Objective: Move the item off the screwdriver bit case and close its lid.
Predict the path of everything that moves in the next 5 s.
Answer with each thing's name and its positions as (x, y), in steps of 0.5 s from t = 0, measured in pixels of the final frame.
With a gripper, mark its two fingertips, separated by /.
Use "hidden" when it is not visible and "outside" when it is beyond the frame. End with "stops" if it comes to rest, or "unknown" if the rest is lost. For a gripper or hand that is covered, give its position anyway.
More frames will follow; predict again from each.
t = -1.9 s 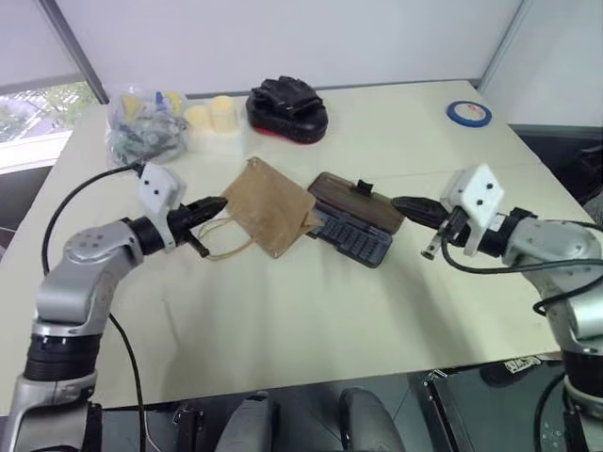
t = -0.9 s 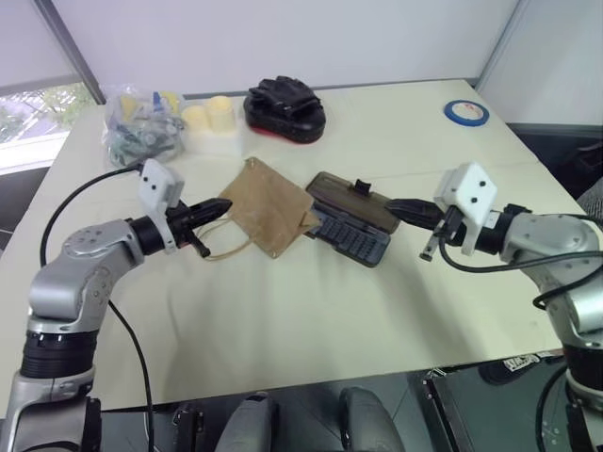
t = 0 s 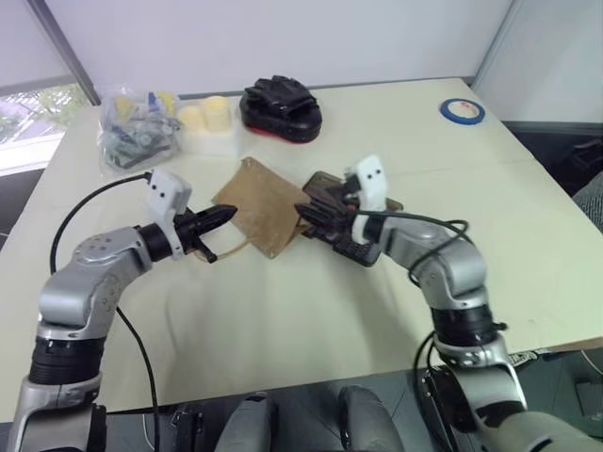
brown paper bag: (266, 207) (266, 207) (258, 205) (396, 163) (481, 191) (489, 184) (514, 208) (510, 229) (515, 236) stops
screwdriver bit case with translucent lid: (349, 219) (349, 219) (342, 218) (342, 218) (355, 224) (358, 226) stops
left gripper: (236, 207)/(237, 210) (233, 212)/(234, 215) (232, 212)/(233, 215) (236, 214)/(237, 218) (247, 214)/(248, 218) (250, 216)/(251, 218) (252, 215)/(253, 218) (253, 215)/(254, 218) (256, 212)/(257, 215) stops
right gripper: (295, 206)/(323, 189) (286, 220)/(310, 202) (292, 210)/(295, 207) (424, 156)/(427, 153) (514, 189)/(516, 187) (527, 176)/(529, 174) (541, 201)/(550, 199) (524, 220)/(564, 222) (483, 186)/(528, 183) (400, 202)/(441, 193) (385, 225)/(414, 211)

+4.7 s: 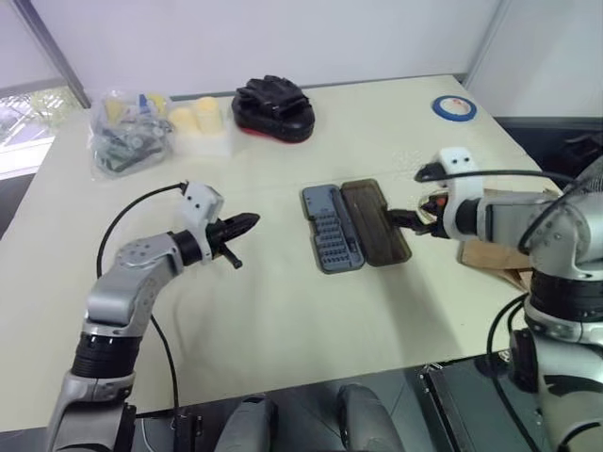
screwdriver bit case with translucent lid: (358, 226) (362, 227) (364, 227) (362, 229) (361, 231) (336, 247) (311, 271) (328, 268) (336, 265) stops
left gripper: (258, 215)/(259, 218) (260, 215)/(261, 219) (261, 216)/(262, 219) (262, 216)/(262, 220) (263, 216)/(263, 220) (263, 215)/(263, 219) (261, 213)/(262, 216) (260, 212)/(261, 216) (260, 212)/(261, 216) (264, 217)/(265, 221) (274, 232)/(274, 236)
right gripper: (384, 214)/(420, 203) (385, 233)/(409, 216) (387, 249)/(401, 228) (394, 252)/(403, 236) (401, 254)/(405, 244) (386, 255)/(388, 250) (366, 251)/(367, 247) (374, 245)/(374, 241) (375, 241)/(375, 236) (380, 247)/(377, 234) (377, 244)/(374, 223)

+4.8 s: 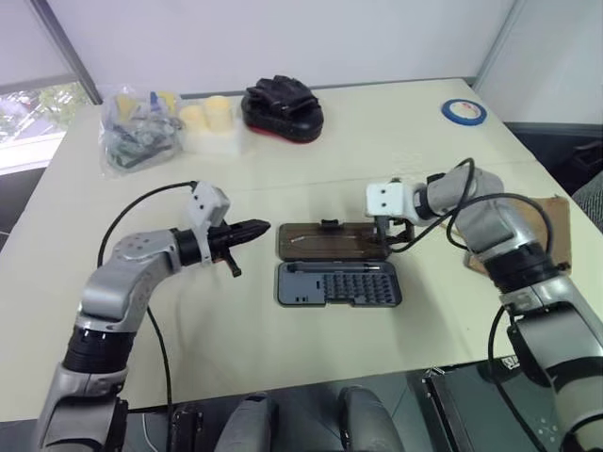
screwdriver bit case with translucent lid: (337, 265) (337, 265) (337, 265) (337, 265) (337, 265) (337, 265) (337, 265) (337, 265) (335, 263) (331, 260) (328, 253)
left gripper: (269, 223)/(269, 227) (281, 246)/(281, 249) (292, 268)/(292, 272) (302, 286)/(301, 290) (303, 285)/(302, 289) (303, 284)/(303, 288) (303, 283)/(303, 287) (305, 280)/(305, 283) (304, 270)/(304, 274) (299, 257)/(299, 261) (287, 220)/(287, 224)
right gripper: (382, 248)/(374, 227) (371, 238)/(373, 217) (360, 228)/(373, 206) (353, 223)/(373, 202) (355, 225)/(369, 208) (356, 227)/(366, 214) (357, 228)/(363, 218) (360, 233)/(362, 224) (361, 236)/(361, 227) (361, 240)/(360, 231) (360, 241)/(356, 220)

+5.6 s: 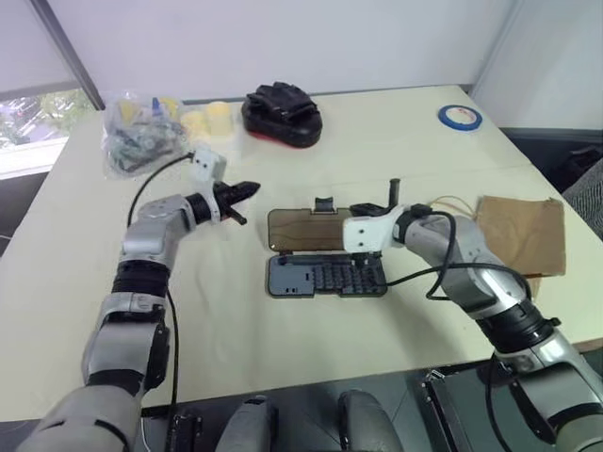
screwdriver bit case with translucent lid: (327, 253) (327, 261) (330, 267) (334, 275) (336, 280) (336, 280) (336, 280) (336, 280) (336, 280) (333, 280) (329, 280)
left gripper: (259, 184)/(260, 186) (291, 219)/(291, 223) (294, 239)/(293, 242) (296, 262)/(295, 266) (300, 266)/(299, 269) (292, 283)/(291, 287) (295, 267)/(294, 271) (304, 253)/(304, 257) (329, 251)/(328, 255) (329, 252)/(328, 256) (323, 251)/(322, 254)
right gripper: (353, 254)/(350, 208) (353, 254)/(349, 205) (362, 241)/(368, 194) (374, 234)/(390, 189) (363, 253)/(372, 210) (339, 308)/(349, 272) (339, 308)/(343, 295) (336, 309)/(334, 298) (335, 308)/(333, 298) (330, 308)/(327, 299) (334, 303)/(331, 294)

